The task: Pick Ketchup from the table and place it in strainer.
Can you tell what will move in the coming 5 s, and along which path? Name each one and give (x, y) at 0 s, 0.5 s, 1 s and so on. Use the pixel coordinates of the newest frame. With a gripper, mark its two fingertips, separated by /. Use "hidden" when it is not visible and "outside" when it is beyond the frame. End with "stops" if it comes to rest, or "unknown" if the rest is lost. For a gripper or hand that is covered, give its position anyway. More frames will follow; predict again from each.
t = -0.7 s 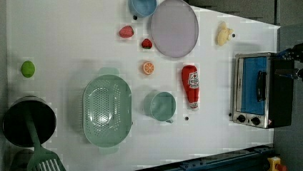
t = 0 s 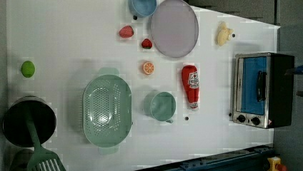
red ketchup bottle: (191, 86) (191, 86) (191, 86) (191, 86) (191, 86) (190, 86) (199, 84) (228, 81) (214, 85) (158, 99) (117, 105)
black robot gripper: (297, 94)/(285, 72) (259, 89)/(254, 77) (221, 85)/(222, 82) (199, 86)/(204, 86) (189, 90)/(194, 89) (180, 94)/(184, 94) (189, 93)/(192, 92) (215, 90)/(218, 90) (198, 95)/(202, 95) (142, 108)/(146, 108) (108, 111)/(114, 110)

